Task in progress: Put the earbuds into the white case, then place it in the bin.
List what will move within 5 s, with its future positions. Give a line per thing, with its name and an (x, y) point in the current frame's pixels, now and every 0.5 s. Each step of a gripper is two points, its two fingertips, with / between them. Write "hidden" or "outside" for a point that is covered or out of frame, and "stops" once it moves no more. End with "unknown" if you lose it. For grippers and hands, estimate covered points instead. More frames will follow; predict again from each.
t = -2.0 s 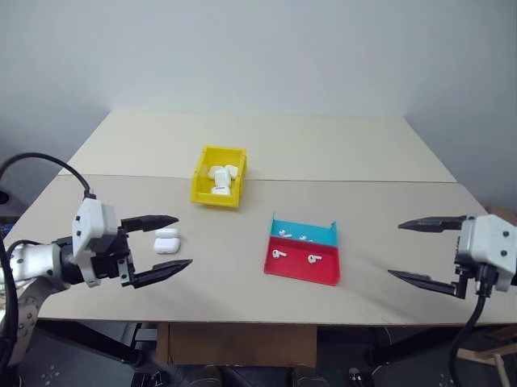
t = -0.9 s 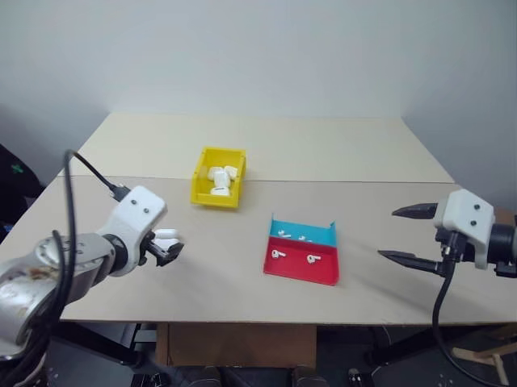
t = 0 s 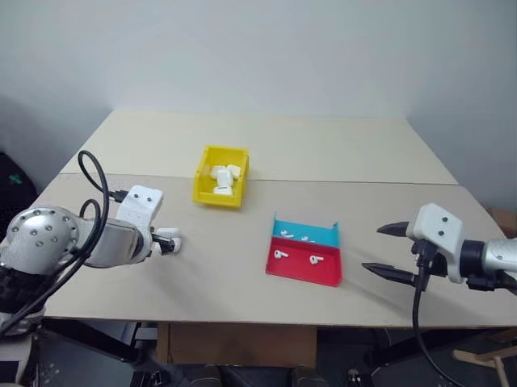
white earbud charging case: (168, 241) (170, 241) (171, 240) (172, 240) (174, 240) (175, 240) (176, 240) (178, 238) (202, 214) (250, 196) (240, 237)
left gripper: (150, 244)/(175, 245) (153, 242)/(182, 243) (156, 241)/(188, 241) (159, 240)/(192, 240) (159, 241)/(192, 241) (160, 242)/(192, 242) (163, 241)/(192, 242) (165, 239)/(194, 241) (190, 211)/(218, 217) (241, 189)/(267, 210) (234, 226)/(257, 254)
right gripper: (376, 231)/(361, 264) (378, 233)/(362, 267) (380, 236)/(363, 269) (382, 242)/(364, 273) (384, 243)/(366, 274) (385, 243)/(368, 275) (386, 241)/(367, 272) (384, 235)/(365, 266) (369, 223)/(355, 258) (333, 227)/(338, 269) (319, 234)/(327, 270)

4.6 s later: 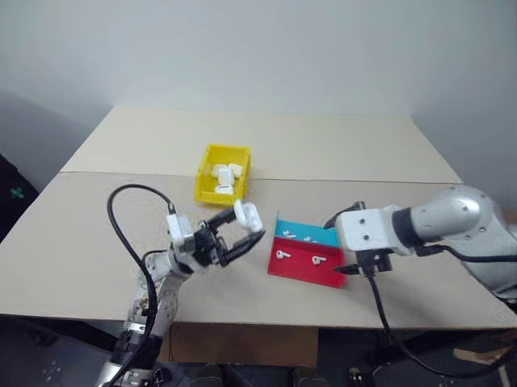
white earbud charging case: (248, 217) (238, 243) (229, 268) (224, 283) (224, 286) (225, 286) (227, 284) (230, 282) (233, 280) stops
left gripper: (240, 210)/(265, 231) (233, 231)/(255, 260) (226, 252)/(245, 288) (223, 264)/(240, 304) (225, 267)/(241, 307) (226, 268)/(243, 307) (227, 267)/(244, 305) (228, 265)/(246, 302) (230, 263)/(249, 300) stops
right gripper: (324, 227)/(334, 269) (318, 235)/(325, 270) (312, 243)/(316, 270) (308, 249)/(312, 271) (310, 250)/(315, 270) (312, 252)/(320, 269) (314, 254)/(323, 267) (316, 254)/(324, 265) (317, 255)/(325, 265) (318, 255)/(328, 265) (314, 249)/(329, 267)

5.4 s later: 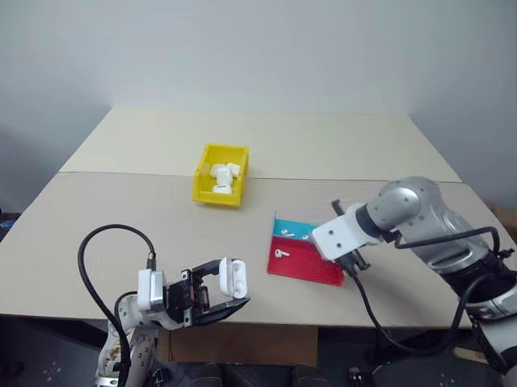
white earbud charging case: (233, 278) (232, 281) (229, 286) (229, 287) (229, 286) (229, 287) (230, 285) (231, 276) (249, 237) (258, 224) (261, 222)
white earbud: (279, 253) (279, 253) (279, 253) hidden hidden hidden hidden hidden (315, 168) (313, 163) (289, 187)
left gripper: (231, 261)/(250, 298) (229, 264)/(249, 301) (229, 268)/(246, 306) (229, 269)/(246, 307) (229, 268)/(246, 306) (229, 269)/(246, 306) (229, 268)/(246, 305) (229, 259)/(247, 295) (246, 223)/(266, 257) (254, 210)/(275, 246) (258, 209)/(280, 245)
right gripper: (311, 239)/(326, 260) (296, 237)/(301, 263) (279, 241)/(279, 260) (276, 244)/(276, 261) (277, 246)/(277, 261) (277, 250)/(277, 259) (278, 251)/(278, 257) (279, 248)/(279, 255) (314, 164)/(310, 173) (314, 155)/(305, 169) (289, 179)/(281, 195)

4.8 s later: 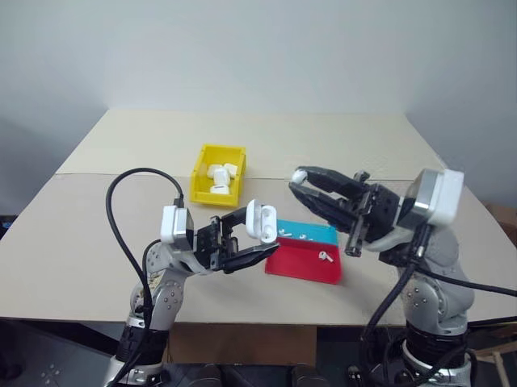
white earbud charging case: (261, 222) (262, 223) (264, 226) (263, 230) (249, 245) (236, 259) (230, 275) (232, 273) stops
white earbud: (297, 177) (276, 202) (271, 208) (265, 215) (254, 233) (242, 250) (235, 266) (237, 264) stops
left gripper: (258, 208)/(279, 244) (259, 210)/(280, 246) (261, 213)/(282, 249) (259, 217)/(280, 254) (248, 230)/(265, 267) (236, 243)/(249, 280) (230, 258)/(244, 295) (231, 257)/(247, 292) stops
right gripper: (297, 169)/(289, 185) (275, 193)/(270, 210) (270, 200)/(264, 216) (270, 202)/(264, 220) (289, 194)/(281, 217) (307, 185)/(298, 214) (305, 198)/(305, 220) (300, 213)/(304, 233) (300, 220)/(305, 237) (301, 227)/(306, 240) (301, 226)/(307, 239)

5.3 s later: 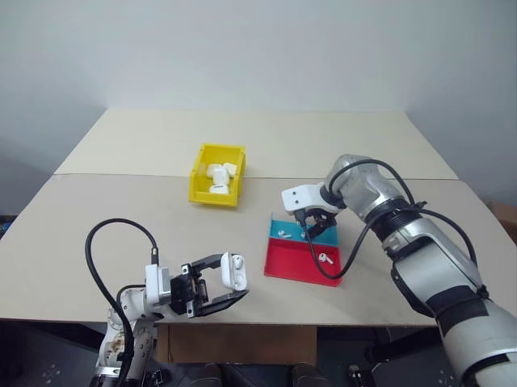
white earbud charging case: (233, 272) (233, 271) (233, 269) (233, 269) (233, 269) (234, 270) (236, 266) (243, 241) (254, 214) (256, 215) (255, 218)
white earbud: (238, 262) (238, 262) (238, 260) (238, 260) (238, 260) (239, 261) (240, 257) (247, 232) (258, 206) (261, 207) (260, 210)
white earbud: (305, 236) (305, 236) (305, 236) (305, 236) (305, 236) (304, 236) (300, 226) (300, 192) (308, 184) (273, 210) (262, 217)
left gripper: (233, 256)/(249, 290) (233, 255)/(249, 289) (233, 254)/(250, 288) (233, 254)/(250, 288) (233, 254)/(250, 288) (233, 254)/(250, 288) (234, 251)/(251, 284) (240, 226)/(259, 259) (249, 201)/(269, 234) (252, 202)/(271, 235) (251, 206)/(271, 238)
right gripper: (301, 225)/(308, 239) (301, 229)/(309, 240) (302, 231)/(309, 241) (303, 231)/(307, 239) (303, 233)/(306, 239) (303, 233)/(305, 239) (299, 222)/(301, 229) (301, 187)/(299, 195) (310, 177)/(304, 188) (274, 203)/(269, 215) (263, 209)/(258, 221)

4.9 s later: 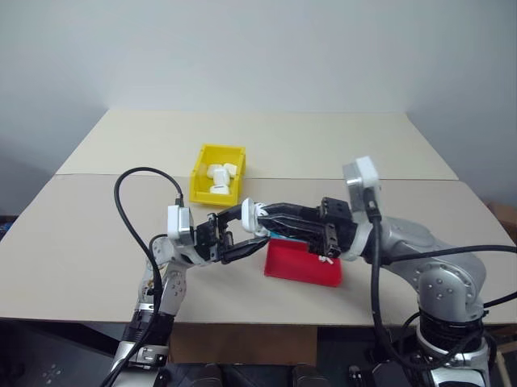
white earbud charging case: (255, 218) (256, 218) (257, 219) (260, 216) (281, 206) (282, 215) (273, 198) (205, 130) (188, 151) (220, 166) (221, 173)
white earbud: (260, 210) (261, 210) (261, 210) (264, 209) (286, 199) hidden hidden hidden hidden hidden hidden
white earbud: (262, 216) (261, 221) (263, 224) (266, 223) (288, 213) hidden hidden hidden hidden hidden hidden
left gripper: (251, 206)/(271, 238) (252, 206)/(271, 239) (253, 206)/(271, 239) (256, 205)/(274, 235) (276, 196)/(296, 225) (275, 203)/(294, 232) (269, 185)/(284, 214) (192, 130)/(220, 133) (175, 152)/(203, 154) (208, 165)/(234, 168) (200, 152)/(238, 153)
right gripper: (263, 208)/(258, 220) (263, 214)/(257, 226) (263, 215)/(256, 233) (275, 188)/(269, 207) (250, 184)/(249, 187) (242, 208)/(242, 211) (278, 162)/(277, 165) (303, 174)/(302, 177) (317, 185)/(317, 188) (325, 185)/(324, 187) (337, 197)/(336, 200)

